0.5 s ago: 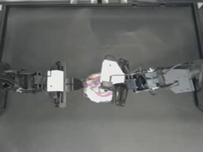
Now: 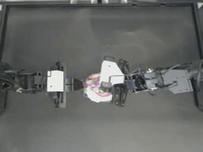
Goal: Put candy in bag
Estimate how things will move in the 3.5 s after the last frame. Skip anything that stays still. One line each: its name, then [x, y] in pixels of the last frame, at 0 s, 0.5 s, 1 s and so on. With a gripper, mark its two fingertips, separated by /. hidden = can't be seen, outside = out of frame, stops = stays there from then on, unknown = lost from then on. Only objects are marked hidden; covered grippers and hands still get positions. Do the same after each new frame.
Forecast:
left gripper: [86, 84]/[86, 85] [86, 83]/[86, 84] [86, 82]/[86, 83] [85, 81]/[85, 83] [81, 80]/[81, 82] [81, 79]/[81, 83] [81, 77]/[81, 85] [82, 72]/[82, 90]
right gripper: [102, 79]/[100, 89] [104, 75]/[103, 90] [106, 72]/[105, 91] [108, 70]/[108, 91] [110, 71]/[109, 92] [111, 71]/[111, 92] [112, 70]/[112, 92] [113, 70]/[113, 92]

